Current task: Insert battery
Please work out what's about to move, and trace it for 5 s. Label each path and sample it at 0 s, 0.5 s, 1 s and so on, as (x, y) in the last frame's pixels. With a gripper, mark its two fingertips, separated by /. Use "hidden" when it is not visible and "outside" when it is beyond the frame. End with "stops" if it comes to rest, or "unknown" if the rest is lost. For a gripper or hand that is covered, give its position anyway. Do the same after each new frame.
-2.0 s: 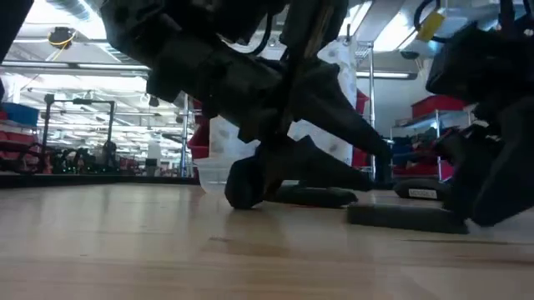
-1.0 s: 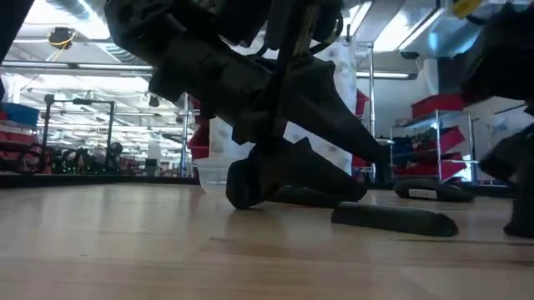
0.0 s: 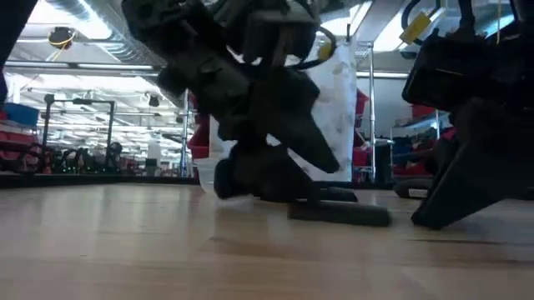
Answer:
black battery cover: (340, 213) (320, 211) (304, 209) (304, 209) (318, 201) (337, 151) (327, 158) (325, 179) (326, 184) (327, 187) (328, 189)
left gripper: (319, 197)/(335, 167) (283, 178)/(300, 153) (256, 170)/(273, 150) (263, 209)/(279, 198) (291, 192)/(301, 183) (316, 136)/(325, 127) (311, 147)/(318, 140) (308, 170)/(315, 163) (306, 176)/(315, 169) (304, 179)/(314, 171) (302, 182)/(314, 173)
right gripper: (431, 227)/(414, 219) (425, 225)/(410, 218) (411, 224)/(398, 217) (370, 222)/(359, 215) (371, 222)/(361, 216) (408, 197)/(398, 192) (436, 164)/(427, 160) (427, 159)/(418, 155) stops

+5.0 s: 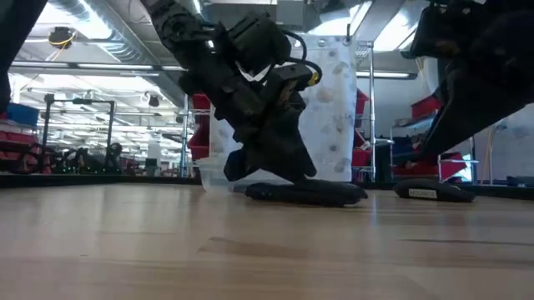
black battery cover: (328, 189) (329, 190) (330, 190) (325, 190) (320, 189) (320, 189) (317, 190) (313, 190) (310, 191) stops
left gripper: (302, 182)/(314, 173) (300, 182)/(312, 172) (298, 185)/(310, 174) (293, 172)/(305, 160) (289, 158)/(299, 145) (216, 166)/(228, 158) (202, 161)/(214, 154) (201, 153)/(215, 145) (201, 145)/(215, 136) (187, 122)/(201, 111) (174, 99)/(186, 87)
right gripper: (425, 160)/(416, 157) (425, 160)/(416, 157) (428, 156)/(420, 152) (427, 155)/(419, 151) (426, 155)/(418, 151) (360, 158)/(354, 154) (339, 167)/(333, 162) (329, 176)/(323, 172) (320, 185)/(313, 182) (315, 178)/(309, 175) (310, 172)/(305, 168)

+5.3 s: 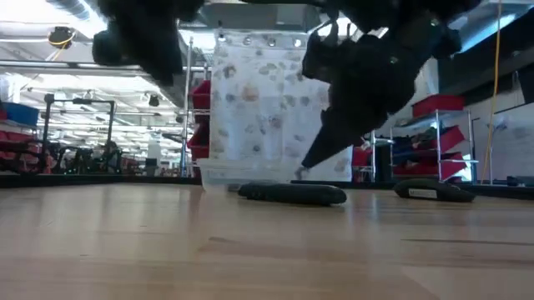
black battery cover: (308, 191) (305, 190) (302, 190) hidden hidden hidden hidden (142, 208) (100, 213) (58, 219) (33, 222)
black remote control: (292, 194) (287, 193) (284, 193) hidden hidden hidden hidden (137, 201) (103, 203) (70, 206) (50, 208)
left gripper: (165, 85)/(178, 73) (154, 70)/(163, 58) (145, 58)/(151, 46) outside outside (184, 7)/(190, 2) (184, 18)/(195, 10) (227, 103)/(229, 97) (205, 106)/(209, 101) (183, 109)/(188, 105) (155, 85)/(160, 81)
right gripper: (307, 167)/(302, 164) (282, 185)/(274, 179) (260, 181)/(250, 174) (249, 92)/(240, 87) (239, 3)/(230, 0) (237, 2)/(229, 0) (242, 8)/(235, 2) (266, 63)/(264, 59) (325, 92)/(321, 87) (384, 120)/(379, 115) (429, 118)/(423, 112)

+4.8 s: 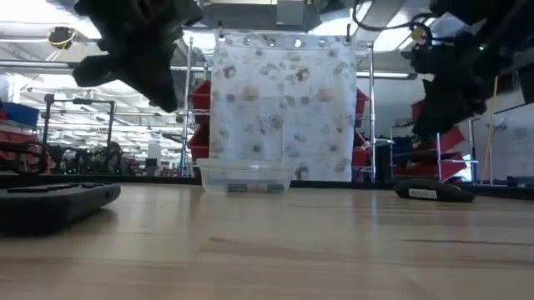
left gripper: (170, 111)/(175, 107) (133, 47)/(137, 43) (157, 17)/(159, 13) (156, 24)/(157, 19) (130, 39)/(131, 34) (137, 56)/(137, 51) (143, 71)/(143, 66) stops
right gripper: (420, 137)/(414, 132) (443, 90)/(437, 83) (449, 50)/(447, 45) (446, 34)/(444, 30) (441, 35)/(439, 30) (437, 49)/(435, 44) (425, 71)/(423, 66) (421, 78)/(420, 73) stops

